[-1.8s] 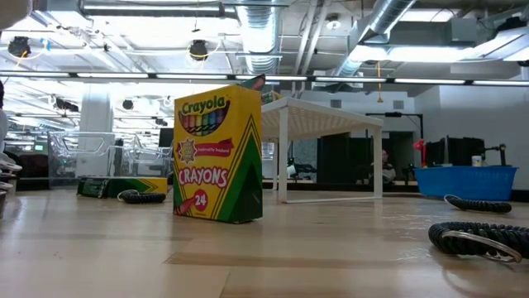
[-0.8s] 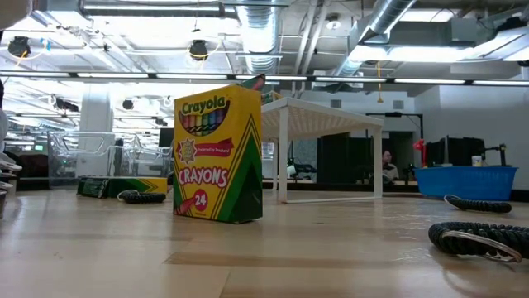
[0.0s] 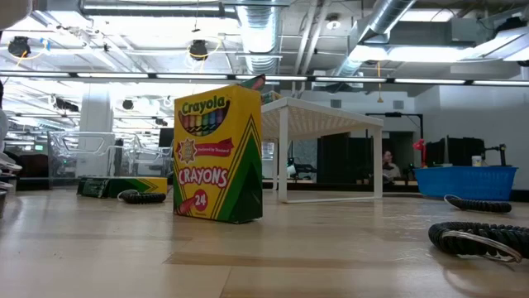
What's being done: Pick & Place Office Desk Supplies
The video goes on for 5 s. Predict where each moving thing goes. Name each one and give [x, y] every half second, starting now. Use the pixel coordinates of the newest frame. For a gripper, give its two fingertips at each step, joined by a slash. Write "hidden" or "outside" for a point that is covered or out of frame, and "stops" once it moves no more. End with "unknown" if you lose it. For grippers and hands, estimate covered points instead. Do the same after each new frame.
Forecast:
robot's left gripper: outside outside outside outside outside outside outside outside outside [185, 11]/outside [179, 15]/[183, 3]
robot's right gripper: outside outside outside outside outside outside outside outside outside [467, 18]/[483, 44] outside/[393, 19]

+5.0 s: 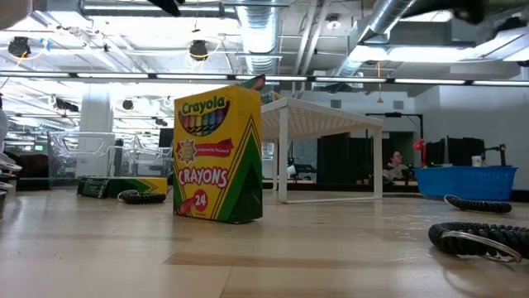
robot's left gripper: [179, 15]/[183, 3] outside outside outside outside outside outside outside outside outside outside
robot's right gripper: outside/[393, 19] [313, 40]/[331, 56] [304, 81]/[326, 88] [304, 98]/[317, 102] [311, 113]/[322, 116] [315, 116]/[316, 116] [327, 59]/[327, 59] outside outside outside outside

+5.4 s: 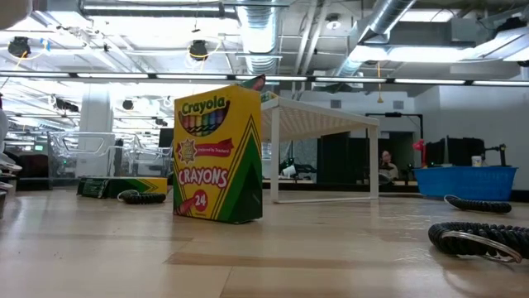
robot's right gripper: outside outside outside outside outside outside outside [514, 84]/outside [424, 130]/[438, 128] [443, 172]/[444, 164] [446, 192]/[452, 183]

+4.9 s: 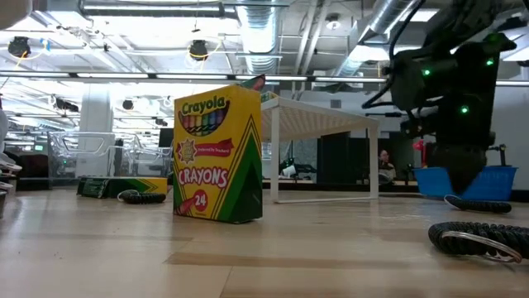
thin black cable: [415, 195] [415, 195] [415, 195] [416, 195] [422, 191] [427, 188] [435, 163] [456, 106] [480, 63] hidden hidden
robot's right gripper: [453, 192]/[456, 183] [429, 186]/[444, 182] [450, 198]/[469, 196] [432, 196]/[450, 195] [432, 201]/[449, 201] [440, 200]/[441, 200] [432, 116]/[432, 116] [455, 48]/[455, 48] outside outside outside

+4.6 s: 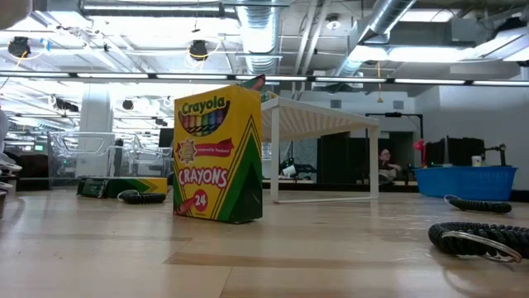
robot's left gripper: outside outside outside outside outside outside outside outside outside [254, 10]/outside [232, 20]/[250, 1]

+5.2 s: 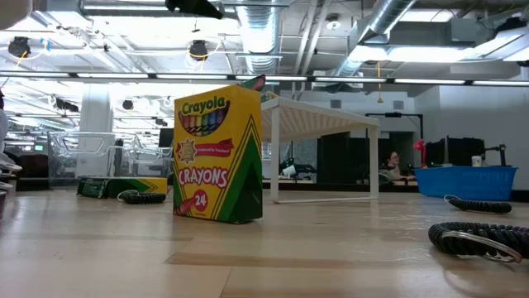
small crayon box: [261, 99] [261, 99] [261, 99] [261, 99] [246, 92] [208, 75] [171, 58] [142, 77] [121, 119] [99, 161] [87, 168]
robot's left gripper: [221, 16]/outside [256, 24]/[278, 3] [250, 77]/[280, 71] [257, 99]/[285, 94] [268, 120]/[285, 113] [272, 86]/[278, 83] [184, 48]/[190, 48] [131, 92]/[138, 93] [110, 137]/[118, 139] [102, 140]/[119, 142] [152, 112]/[165, 103]

